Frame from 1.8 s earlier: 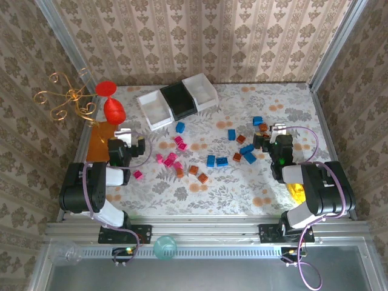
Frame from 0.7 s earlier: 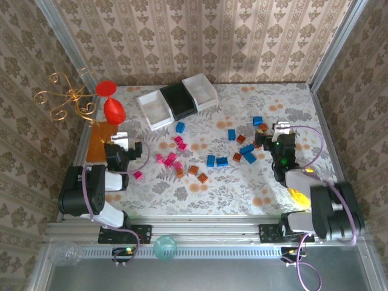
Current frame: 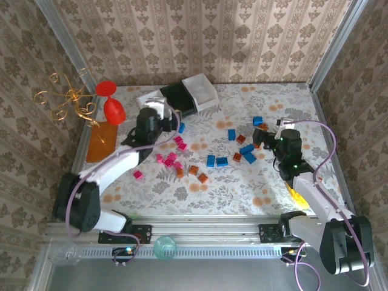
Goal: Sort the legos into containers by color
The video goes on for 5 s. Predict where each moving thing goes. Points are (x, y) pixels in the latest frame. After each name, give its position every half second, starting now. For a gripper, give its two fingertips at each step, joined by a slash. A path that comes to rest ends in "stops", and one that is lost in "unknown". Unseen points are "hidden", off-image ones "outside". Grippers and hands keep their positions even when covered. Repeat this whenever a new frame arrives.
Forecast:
white and black three-bin tray: (178, 101) (178, 101) (182, 102) (189, 104) (196, 105) (202, 106) stops
blue lego brick: (180, 127) (180, 127) (180, 127) (181, 128) (181, 129) (181, 130) hidden hidden hidden (182, 101) (182, 101)
robot's left gripper: (154, 109)/(175, 111) (158, 103)/(174, 102) (167, 106)/(174, 106) (186, 108)/(193, 109) (180, 114)/(191, 114) (167, 123)/(182, 125) (176, 128)/(187, 131) (181, 130)/(186, 131) (172, 104)/(178, 105) (170, 95)/(181, 96) (165, 123)/(177, 122)
robot's right gripper: (259, 129)/(280, 132) (255, 131)/(277, 133) (255, 133)/(276, 135) (253, 134)/(274, 136) (252, 136)/(273, 138) (240, 141)/(259, 139) (222, 151)/(239, 142) (222, 151)/(239, 142) (224, 147)/(242, 140) (233, 141)/(253, 140) (226, 131)/(238, 130)

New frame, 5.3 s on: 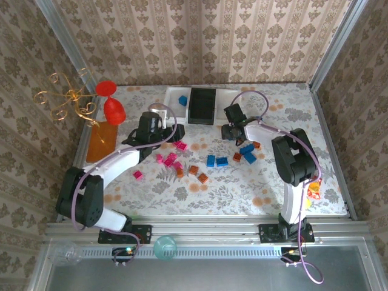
blue lego brick: (210, 161) (210, 161) (210, 161) (210, 161) (210, 161) hidden hidden hidden hidden (178, 112) (178, 113)
robot's left gripper: (170, 128)/(183, 128) (164, 137)/(177, 136) (151, 135)/(164, 132) (150, 142)/(165, 140) (175, 154)/(189, 157) (204, 165)/(215, 170) (208, 161)/(218, 165) (207, 156)/(213, 158) (180, 123)/(186, 123) (168, 101)/(176, 100) (166, 107)/(180, 107)
robot's right gripper: (226, 133)/(237, 133) (220, 136)/(226, 135) (184, 108)/(189, 107) (170, 96)/(180, 95) (206, 113)/(221, 110) (248, 138)/(267, 138) (250, 143)/(269, 142) (249, 143)/(268, 142) (224, 153)/(239, 147) (221, 148)/(238, 143) (216, 158)/(233, 153)

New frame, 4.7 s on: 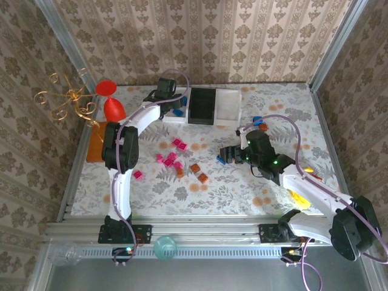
blue lego brick: (222, 159) (222, 159) (222, 159) hidden (176, 105) (177, 107) (180, 108) (181, 109) hidden hidden hidden
pink lego brick: (159, 158) (159, 158) (159, 158) (159, 158) (159, 158) hidden hidden hidden hidden (206, 102) (206, 103)
robot's left gripper: (168, 100)/(178, 100) (165, 124)/(178, 123) (160, 135)/(174, 134) (159, 138)/(173, 137) (152, 140)/(168, 139) (150, 150)/(166, 148) (154, 156)/(165, 154) (157, 156)/(163, 156) (174, 122)/(179, 122) (197, 96)/(203, 97) (190, 97)/(204, 100)
robot's right gripper: (222, 150)/(240, 146) (213, 155)/(229, 151) (217, 161)/(225, 157) (201, 145)/(206, 143) (174, 101)/(180, 100) (178, 104)/(191, 101) (210, 138)/(226, 132) (218, 146)/(235, 140) (224, 146)/(241, 141) (229, 149)/(247, 145) (236, 154)/(255, 150)

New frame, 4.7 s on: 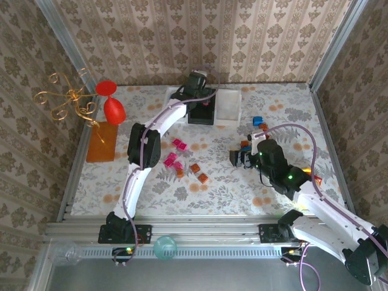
robot's left gripper: (196, 90)/(207, 92) (171, 120)/(186, 122) (132, 172)/(149, 168) (137, 172)/(147, 169) (140, 171)/(148, 169) (168, 140)/(174, 140) (200, 100)/(206, 100) (189, 106)/(203, 109) (162, 143)/(176, 145) (168, 146)/(179, 148) (172, 142)/(180, 143)
robot's right gripper: (233, 151)/(251, 146) (236, 156)/(256, 152) (228, 155)/(246, 151) (226, 153)/(245, 149) (228, 154)/(247, 150) (228, 156)/(246, 152) (230, 154)/(249, 150) (235, 155)/(255, 152) (227, 159)/(245, 156) (227, 157)/(245, 153) (229, 156)/(247, 153)

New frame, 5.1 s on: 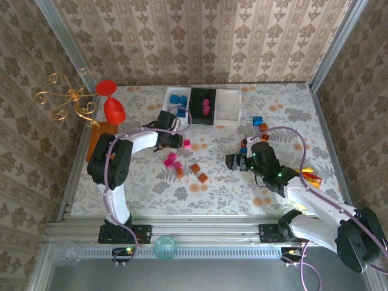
robot's left gripper: (173, 141)/(179, 143) (188, 128)/(193, 129) (200, 101)/(206, 102) (190, 104)/(203, 106) (186, 138)/(198, 140) (190, 140)/(201, 144) (189, 140)/(200, 144) (185, 141)/(197, 146) (179, 141)/(191, 145) (178, 141)/(190, 144) (161, 134)/(174, 135)
robot's right gripper: (229, 156)/(247, 153) (225, 154)/(243, 149) (223, 134)/(243, 129) (238, 142)/(259, 142) (234, 156)/(252, 155) (234, 162)/(246, 162) (235, 161)/(245, 161) (227, 149)/(234, 148) (229, 101)/(235, 102) (224, 106)/(237, 108) (200, 167)/(214, 161)

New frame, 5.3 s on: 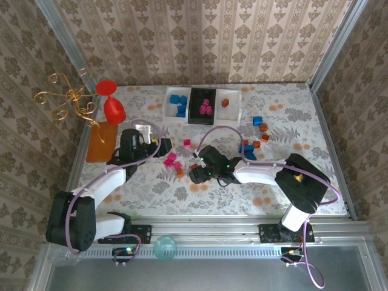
orange lego brick: (195, 168) hidden hidden hidden hidden hidden (232, 109) (232, 109) (232, 109) hidden hidden
robot's left gripper: (158, 141)/(170, 141) (158, 151)/(170, 153) (161, 148)/(173, 150) (173, 138)/(185, 139) (165, 139)/(178, 140) (149, 143)/(161, 141) (145, 144)/(158, 141) (145, 144)/(158, 141) (147, 144)/(159, 142) (166, 145)/(177, 146) (188, 137)/(199, 140)
robot's right gripper: (193, 174)/(206, 166) (193, 168)/(201, 164) (203, 142)/(209, 141) (218, 98)/(225, 99) (215, 109)/(228, 110) (182, 171)/(195, 162) (175, 175)/(187, 167) (181, 172)/(188, 168) (185, 170)/(190, 168) (216, 120)/(221, 121) (220, 101)/(226, 102)

